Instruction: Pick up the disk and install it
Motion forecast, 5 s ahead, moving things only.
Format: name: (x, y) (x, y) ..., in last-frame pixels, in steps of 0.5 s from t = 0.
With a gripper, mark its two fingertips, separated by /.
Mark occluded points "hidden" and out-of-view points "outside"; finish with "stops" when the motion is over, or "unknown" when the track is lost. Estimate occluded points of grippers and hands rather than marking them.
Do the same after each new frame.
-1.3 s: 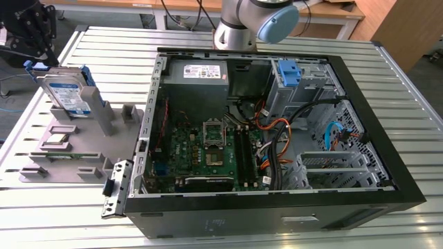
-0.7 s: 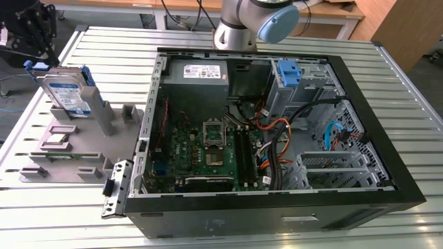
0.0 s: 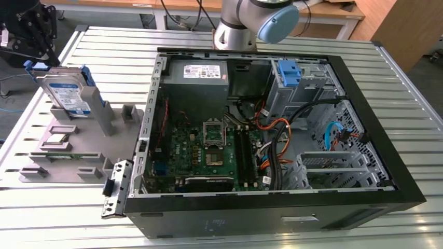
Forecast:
gripper: (54, 76)/(54, 76) (55, 76)/(55, 76) (55, 76)/(55, 76) (55, 76)/(55, 76) (57, 73)/(52, 80) (59, 69)/(50, 83) (60, 67)/(48, 84) (60, 68)/(49, 86) (61, 70)/(51, 87) (63, 73)/(53, 90) (64, 75)/(54, 92)

